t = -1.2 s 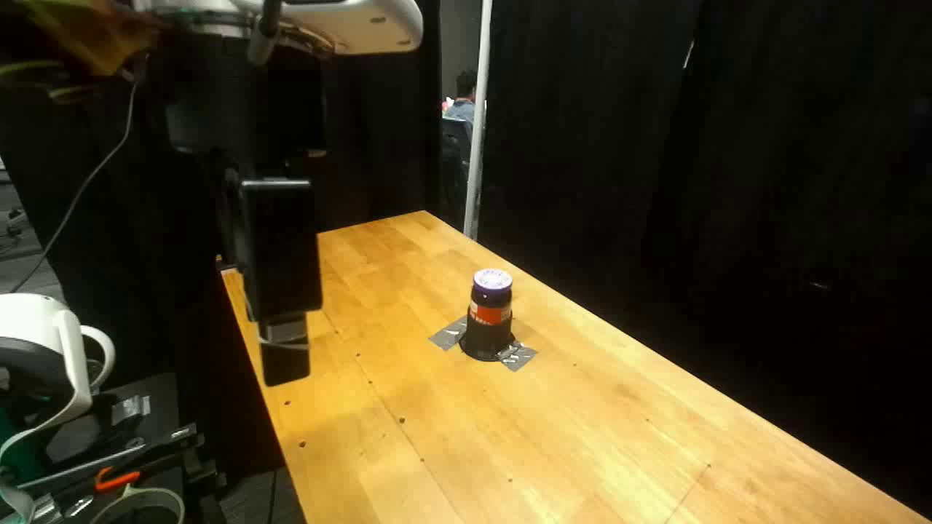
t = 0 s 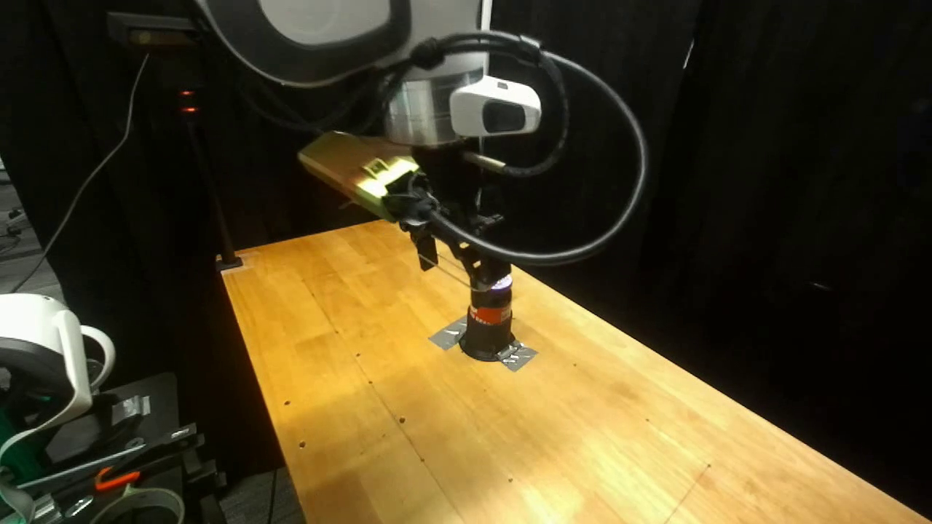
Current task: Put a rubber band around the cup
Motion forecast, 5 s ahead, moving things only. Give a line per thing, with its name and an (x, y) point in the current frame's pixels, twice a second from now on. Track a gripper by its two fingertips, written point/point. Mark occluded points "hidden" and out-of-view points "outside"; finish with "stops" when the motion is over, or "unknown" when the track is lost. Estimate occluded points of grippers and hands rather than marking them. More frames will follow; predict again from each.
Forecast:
thin rubber band: (454, 271) (478, 272) (501, 274) (522, 275) (517, 276) (512, 277) (505, 279) (492, 285) (481, 297) stops
gripper: (482, 302)/(433, 268) (513, 283)/(470, 255) (532, 288)/(491, 262) (541, 297)/(501, 272) (537, 304)/(497, 280) (535, 297)/(494, 276) (526, 299)/(485, 279) (513, 305)/(470, 285) (499, 321)/(455, 299) (495, 329)/(470, 318) (486, 336)/(476, 333)

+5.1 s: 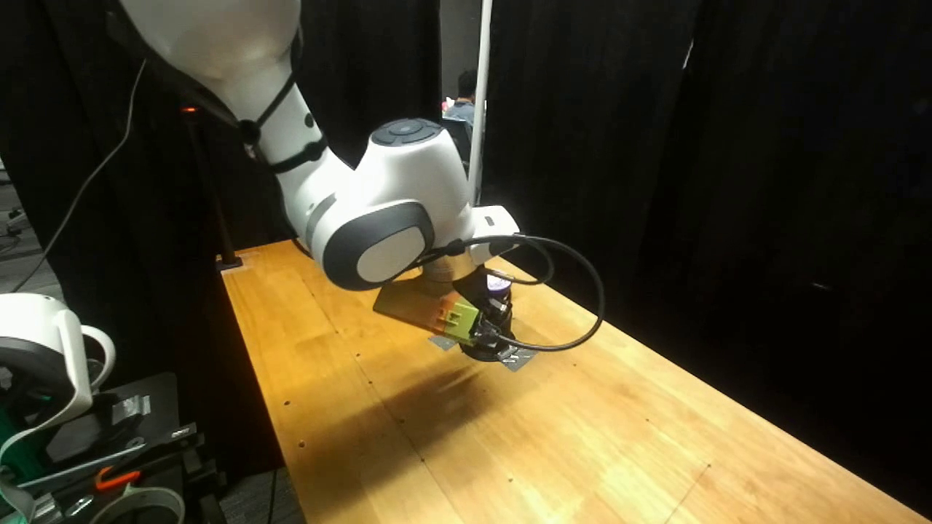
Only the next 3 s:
gripper: (483, 335)/(473, 331) (465, 313)/(454, 311) (462, 315)/(451, 313) (471, 283)/(460, 281) (481, 289)/(471, 288) (481, 272)/(470, 271) (460, 235)/(438, 235)

